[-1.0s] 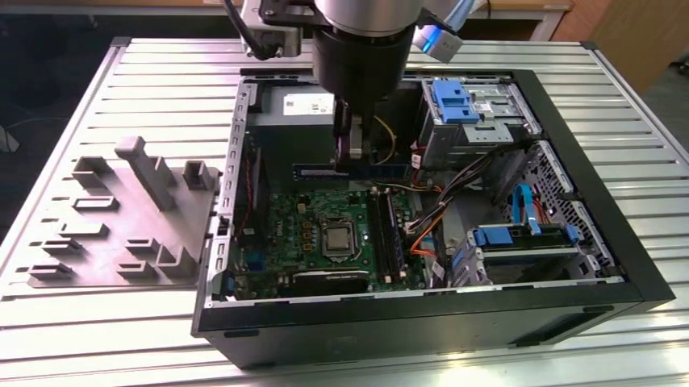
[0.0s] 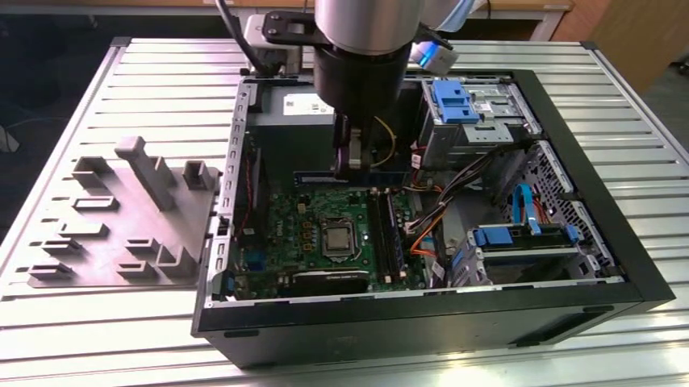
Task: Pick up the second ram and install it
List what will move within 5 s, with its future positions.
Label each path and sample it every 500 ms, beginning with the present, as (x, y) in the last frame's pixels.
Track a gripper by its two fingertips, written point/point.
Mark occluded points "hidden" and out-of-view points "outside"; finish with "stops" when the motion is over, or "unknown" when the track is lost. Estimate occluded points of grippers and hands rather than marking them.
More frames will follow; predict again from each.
dark blue RAM stick: (351, 178) (350, 182) (350, 185) (349, 189) (349, 192) stops
gripper: (346, 184)/(346, 185) (346, 188)/(346, 189) (345, 193)/(345, 194) (345, 198)/(345, 199) stops

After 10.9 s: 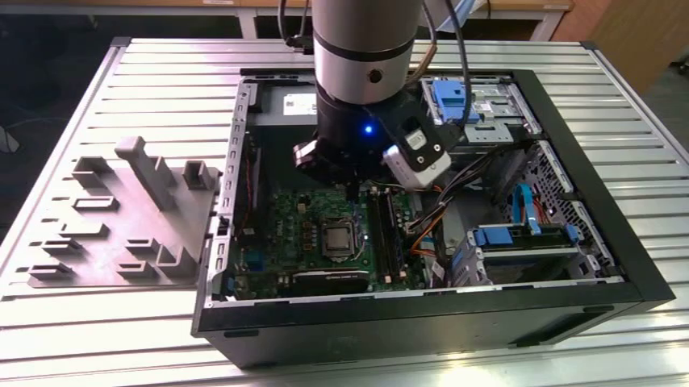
dark blue RAM stick: (352, 201) (352, 202) (354, 203) (359, 204) (364, 206) (369, 207) (375, 209) (380, 213) (384, 217) stops
gripper: (354, 203)/(353, 203) (355, 203)/(354, 203) (355, 203)/(354, 203) (356, 206)/(355, 206) (361, 208)/(360, 208) (367, 209)/(366, 209) (375, 210)/(374, 210) (383, 211)/(382, 211) (384, 214)/(383, 214) stops

